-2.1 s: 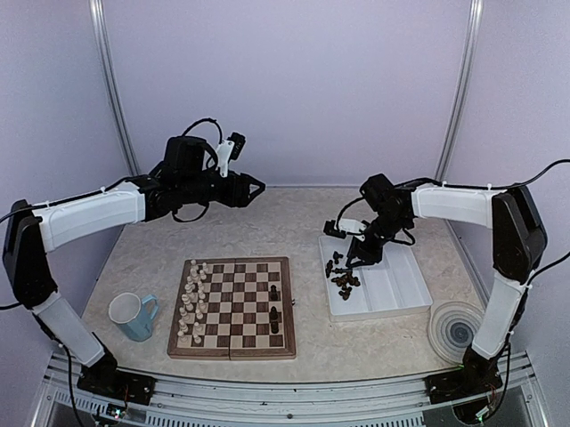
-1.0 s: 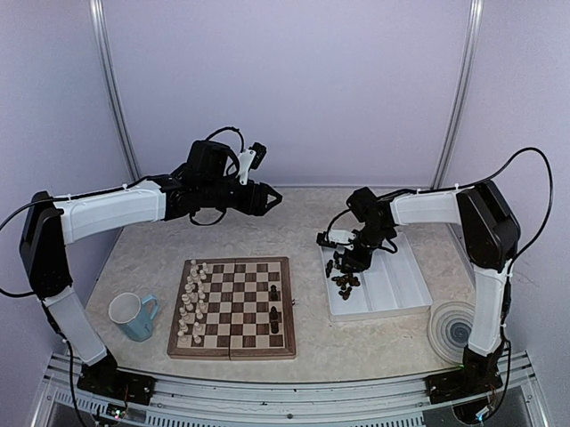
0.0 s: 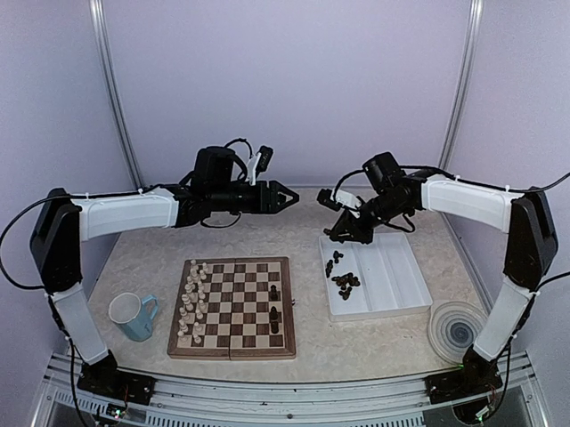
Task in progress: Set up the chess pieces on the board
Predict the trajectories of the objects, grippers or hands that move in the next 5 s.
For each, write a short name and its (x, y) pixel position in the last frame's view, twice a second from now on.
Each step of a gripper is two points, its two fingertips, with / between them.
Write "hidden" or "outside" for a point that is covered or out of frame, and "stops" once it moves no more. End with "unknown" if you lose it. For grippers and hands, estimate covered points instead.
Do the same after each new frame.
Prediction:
tall dark chess piece: (330, 233) (324, 226) (324, 228) (321, 232) (293, 241) (278, 286) (276, 292) (276, 298) stops
robot's left gripper: (285, 200)/(298, 198) (309, 223)/(318, 220) (318, 225)/(323, 223) (315, 228)/(318, 228) (289, 232)/(292, 234) (273, 278)/(276, 281) (273, 284)/(276, 287) (273, 291)/(276, 294) (272, 294)/(275, 297) (272, 296)/(275, 300) (270, 293)/(278, 302)
robot's right gripper: (332, 238)/(333, 234) (325, 231)/(326, 228) (324, 230)/(324, 226) (331, 234)/(332, 222) (359, 246)/(362, 237) (358, 246)/(361, 237) (358, 247)/(361, 238) (357, 248)/(360, 239) stops

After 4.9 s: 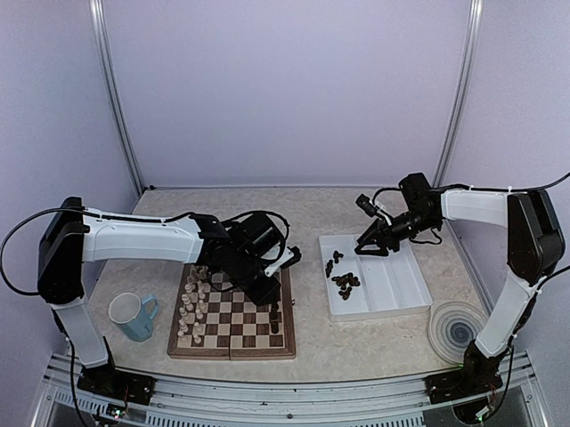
dark chess pawn: (339, 282) (339, 282) (339, 282) (339, 282) (338, 283) (336, 283) (334, 282) (333, 280) (332, 277) (330, 261) (268, 293)
robot's left gripper: (270, 295)/(277, 301) (273, 276)/(284, 287) (281, 227)/(296, 235) (295, 232)/(311, 240) (291, 232)/(306, 240) (288, 236)/(304, 244) (288, 236)/(304, 244) (288, 236)/(304, 245) (289, 237)/(305, 245) (275, 223)/(291, 230) (193, 171)/(208, 169)
robot's right gripper: (356, 252)/(359, 243) (358, 253)/(360, 244) (352, 271)/(353, 260) (345, 287)/(346, 277) (340, 284)/(341, 277) (334, 287)/(335, 278) (332, 287)/(332, 276) (329, 284)/(329, 275) (329, 282)/(329, 278) (331, 259)/(331, 254) (265, 287)/(264, 282)

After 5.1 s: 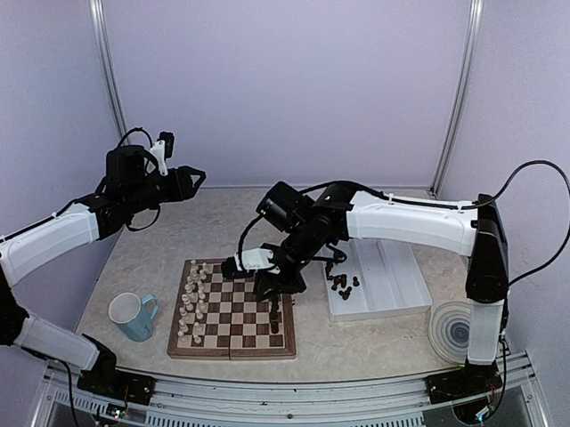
dark chess pawn: (259, 298) (260, 340) stops
robot's left gripper: (189, 176)/(205, 174) (184, 170)/(200, 168) (185, 170)/(201, 168) (186, 170)/(201, 168) (186, 171)/(201, 168) (205, 185)/(220, 185) stops
robot's right gripper: (259, 299)/(257, 294) (259, 342)/(256, 337) (261, 345)/(259, 339) (262, 348)/(258, 338) (261, 339)/(255, 324) (343, 264)/(344, 255) (336, 265)/(338, 255) (327, 262)/(329, 251) (327, 264)/(329, 254) (328, 263)/(330, 253) (327, 265)/(328, 258)

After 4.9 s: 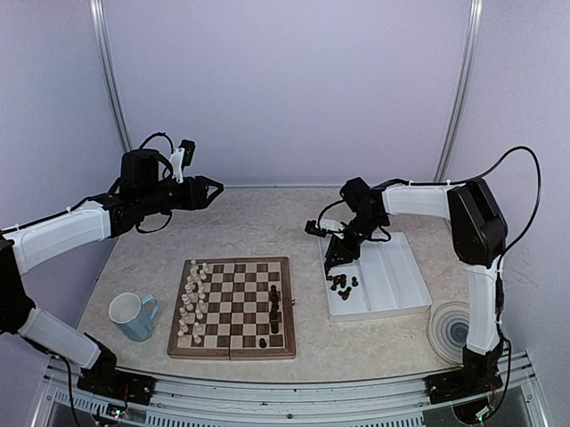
dark chess pawn: (327, 272) (328, 272) (328, 272) (328, 272) (328, 272) (331, 261) (313, 265) (299, 220) (298, 190) stops
dark chess rook: (328, 266) (331, 268) (332, 269) (332, 269) (332, 269) (333, 257) (316, 260) (304, 215) (304, 185) stops
robot's left gripper: (208, 187)/(222, 187) (208, 188)/(222, 187) (209, 188)/(223, 188) (210, 189)/(224, 189) (210, 190)/(225, 190) (211, 190)/(225, 190) (211, 191)/(225, 191) (252, 210)/(261, 211) (296, 218)/(294, 213) (306, 207)/(302, 201) (308, 205)/(304, 201)
robot's right gripper: (327, 266)/(328, 258) (331, 266)/(332, 262) (333, 258)/(335, 252) (329, 265)/(331, 258) (328, 266)/(329, 261) (333, 258)/(334, 255) (313, 260)/(313, 255) (306, 211)/(306, 207) (312, 174)/(312, 170) (313, 180)/(312, 175) (313, 182)/(313, 177)

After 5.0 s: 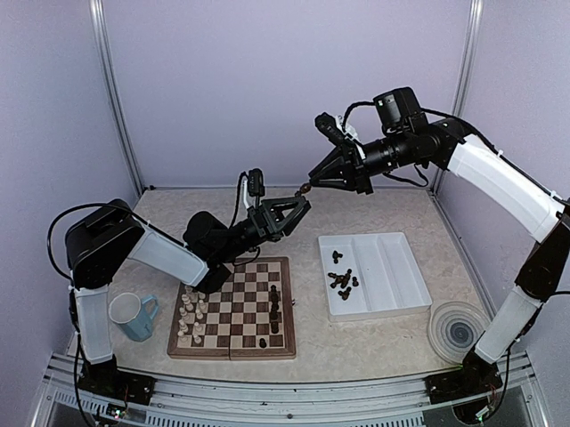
dark chess pawn: (299, 193) (303, 197) (304, 198) (302, 199) (291, 197) (275, 214) (249, 272) (241, 292) stops
dark chess rook: (305, 188) (307, 192) (308, 194) (312, 199) (330, 216) (343, 230) (341, 236) (341, 238) stops
robot's left gripper: (308, 205)/(304, 201) (307, 203)/(304, 199) (305, 200)/(302, 197) (303, 201)/(301, 199) (293, 204)/(293, 203) (262, 214)/(265, 213) (238, 282)/(242, 283) (238, 296)/(242, 297) (240, 292)/(247, 295) (236, 275)/(250, 280) (236, 277)/(250, 285)
robot's right gripper: (313, 182)/(313, 177) (313, 188)/(313, 182) (313, 191)/(313, 185) (314, 192)/(315, 187) (338, 193)/(339, 188) (345, 226)/(346, 222) (344, 235)/(345, 230) stops

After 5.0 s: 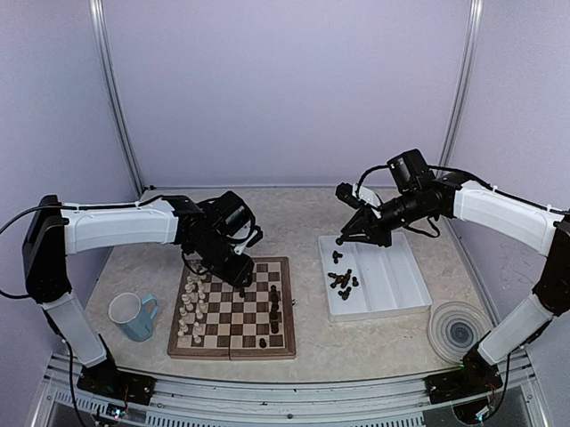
dark chess pawn: (241, 292) (241, 292) (242, 293) (254, 307) (262, 320) (261, 327) stops
dark chess rook: (340, 240) (340, 240) (340, 240) (340, 240) (340, 240) (340, 240) (340, 241) (341, 241) (325, 250) (295, 303) (278, 335)
robot's left gripper: (236, 277)/(250, 284) (238, 286)/(247, 291) (243, 291)/(246, 293) (255, 303)/(258, 305) (262, 315)/(265, 317) (260, 325)/(262, 327) (261, 325)/(264, 327) (258, 320)/(268, 327) (244, 243)/(260, 251) (211, 194)/(229, 199) (205, 195)/(223, 199)
robot's right gripper: (343, 238)/(343, 233) (343, 238)/(343, 233) (343, 238)/(343, 233) (343, 238)/(343, 233) (343, 238)/(343, 233) (343, 237)/(344, 233) (343, 238)/(344, 234) (343, 238)/(344, 233) (336, 241)/(336, 236) (289, 302)/(287, 297) (277, 341)/(274, 336)

